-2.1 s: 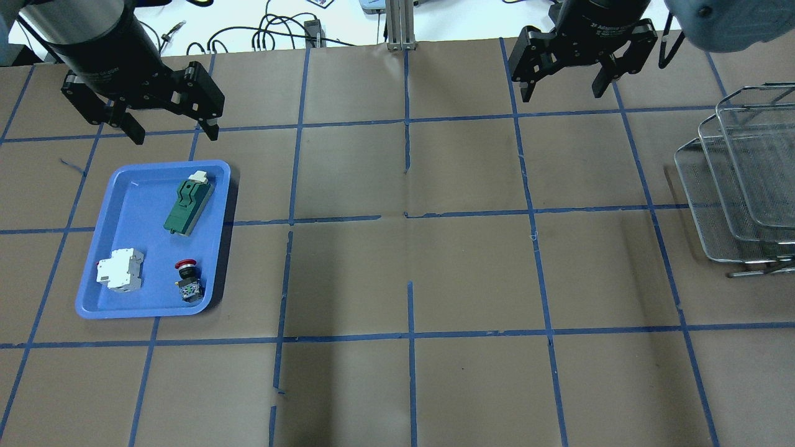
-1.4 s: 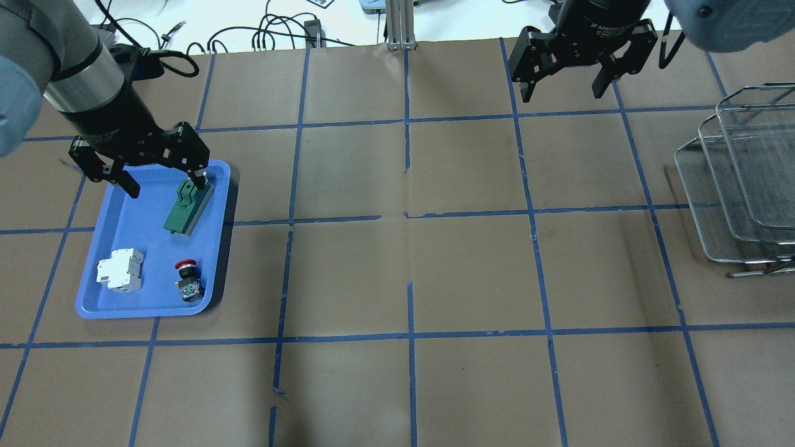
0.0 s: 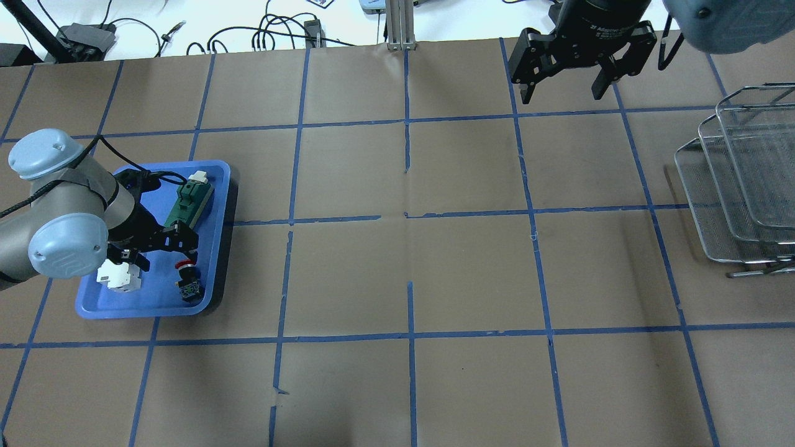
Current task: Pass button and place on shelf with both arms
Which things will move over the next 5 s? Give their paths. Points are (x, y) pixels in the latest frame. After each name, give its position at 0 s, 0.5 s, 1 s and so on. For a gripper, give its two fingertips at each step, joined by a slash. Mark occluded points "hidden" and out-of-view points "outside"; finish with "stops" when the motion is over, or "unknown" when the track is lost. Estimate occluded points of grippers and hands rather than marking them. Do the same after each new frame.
red-capped black push button: (189, 281) (189, 281) (189, 281) (189, 281) (189, 281) (189, 281) (185, 279) (183, 244) (274, 191) (397, 201) (448, 205)
robot's left gripper: (151, 267)/(194, 258) (154, 276)/(198, 267) (159, 287)/(202, 278) (162, 291)/(203, 282) (162, 298)/(201, 289) (164, 301)/(202, 292) (174, 298)/(193, 294) (174, 264)/(193, 261) (250, 203)/(271, 207) (372, 207)/(388, 226) (428, 208)/(435, 233)
robot's right gripper: (527, 100)/(592, 96) (527, 100)/(592, 97) (527, 100)/(592, 97) (527, 100)/(592, 96) (527, 100)/(592, 97) (528, 100)/(593, 97) (527, 102)/(593, 98) (527, 104)/(592, 101) (527, 104)/(592, 101) (551, 91)/(617, 89) (633, 77)/(699, 88)

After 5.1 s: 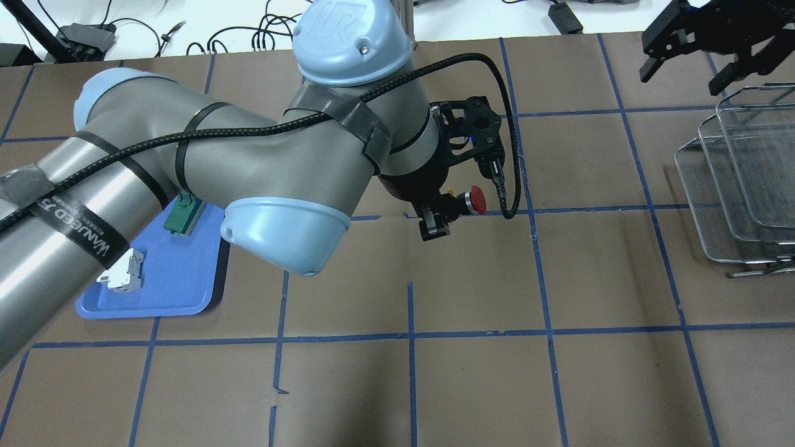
robot's right gripper: (644, 79)/(708, 92) (682, 101)/(730, 128) (634, 125)/(661, 159) (576, 137)/(599, 169) (537, 154)/(556, 188) (493, 174)/(518, 202) (465, 177)/(491, 207) (462, 183)/(485, 208) (456, 186)/(480, 210) (453, 192)/(474, 211) (454, 196)/(467, 208)

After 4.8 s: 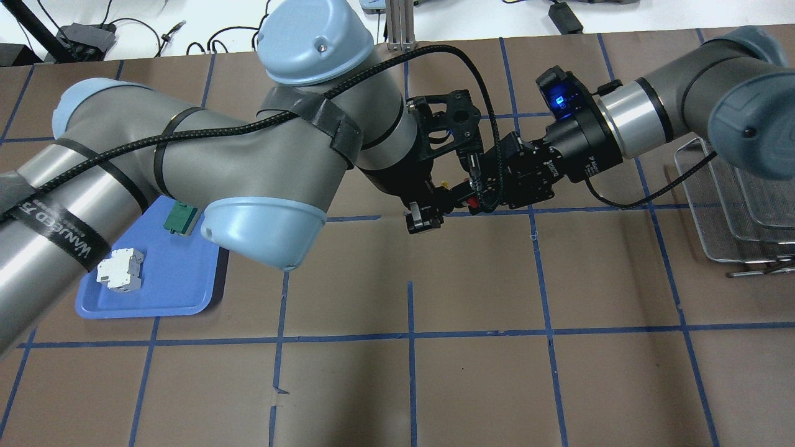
red-capped black push button: (448, 199) (451, 198) (465, 192) (557, 161) (710, 141) (787, 154) (792, 166) stops
robot's left gripper: (431, 198)/(436, 223) (430, 195)/(436, 224) (410, 174)/(423, 228) (315, 152)/(343, 192) (208, 151)/(256, 172) (174, 156)/(235, 156) (182, 163)/(244, 158) (184, 165)/(246, 159) (184, 164)/(246, 158) (182, 158)/(245, 153) (182, 155)/(245, 149)
robot's right gripper: (454, 197)/(467, 208) (455, 196)/(467, 207) (467, 190)/(480, 200) (563, 157)/(579, 164) (729, 141)/(755, 139) outside outside outside (788, 141)/outside (664, 116)/(730, 103) (568, 125)/(635, 119)

